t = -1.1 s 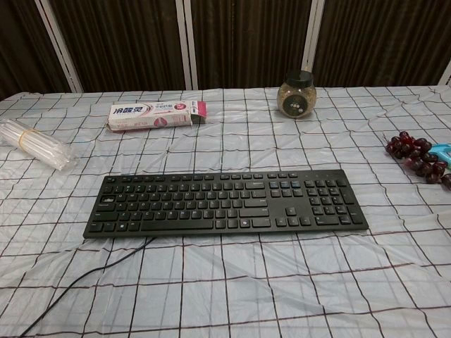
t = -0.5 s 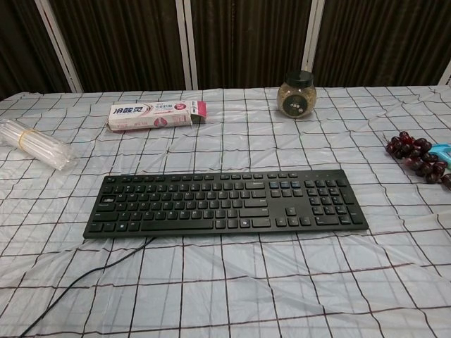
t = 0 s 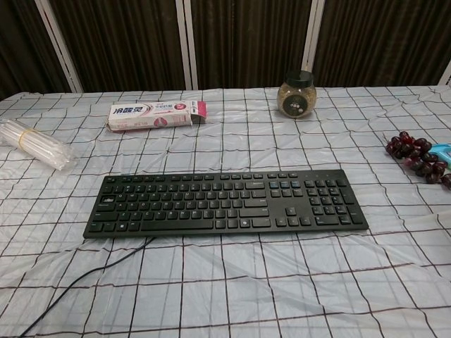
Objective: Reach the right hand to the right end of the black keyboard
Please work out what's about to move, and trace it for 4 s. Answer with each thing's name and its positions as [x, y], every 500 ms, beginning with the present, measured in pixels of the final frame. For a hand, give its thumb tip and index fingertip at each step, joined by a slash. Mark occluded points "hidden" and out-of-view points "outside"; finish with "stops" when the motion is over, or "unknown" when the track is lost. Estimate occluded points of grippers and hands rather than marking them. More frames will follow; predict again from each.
right robot hand: outside [441, 151]/[407, 101] [353, 176]/[334, 154] [330, 189]/[314, 171] [326, 196]/[311, 178] [323, 203]/[309, 185] [321, 203]/[308, 185] [324, 188]/[310, 166] [328, 164]/[313, 137]

